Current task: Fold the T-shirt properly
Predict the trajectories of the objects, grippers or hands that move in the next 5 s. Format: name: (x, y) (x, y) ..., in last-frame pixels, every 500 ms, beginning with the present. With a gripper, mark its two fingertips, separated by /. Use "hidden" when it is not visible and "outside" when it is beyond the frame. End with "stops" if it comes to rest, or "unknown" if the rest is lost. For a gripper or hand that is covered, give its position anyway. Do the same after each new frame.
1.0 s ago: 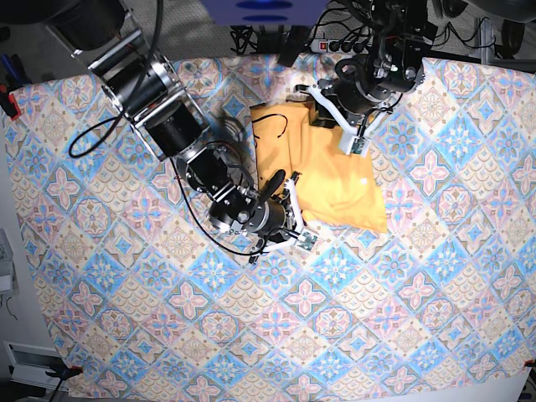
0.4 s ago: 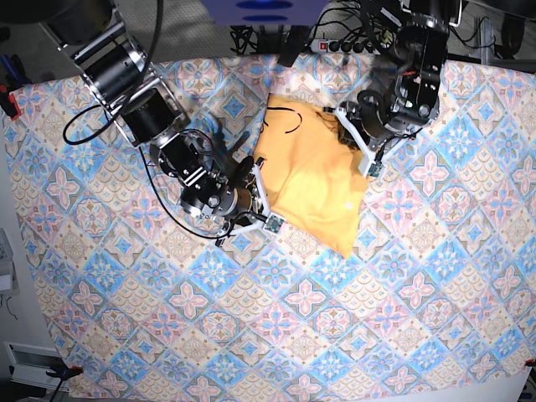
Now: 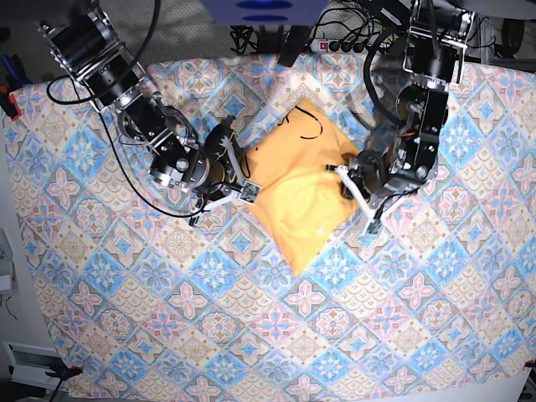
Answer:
yellow T-shirt: (300, 181) (295, 183) (296, 186) (296, 186) (296, 186) (255, 212) (197, 230) stops
robot's left gripper: (355, 189)/(346, 186) (344, 222)/(335, 219) (361, 152)/(353, 149) (443, 120)/(435, 122) (464, 111)/(456, 114) (464, 112)/(457, 115) (464, 118)/(456, 121) (463, 118)/(455, 121) (440, 113)/(432, 116) (432, 77)/(424, 79) (415, 28)/(415, 29)
robot's right gripper: (226, 188)/(226, 188) (217, 192)/(217, 192) (287, 180)/(287, 180) (359, 156)/(359, 156) (343, 154)/(343, 154) (299, 198)/(299, 198) (234, 240)/(234, 240) (237, 245)/(236, 245) (212, 197)/(212, 198) (171, 110)/(171, 110) (154, 31)/(154, 31)

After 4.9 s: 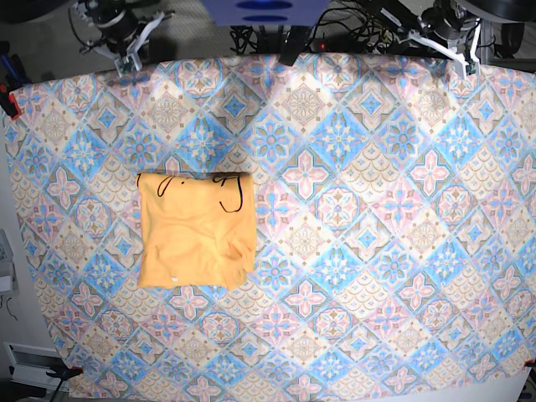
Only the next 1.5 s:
robot's left gripper: (427, 41)/(427, 41) (383, 9)/(383, 9) outside outside
robot's right gripper: (149, 46)/(148, 46) outside outside (198, 12)/(198, 12)

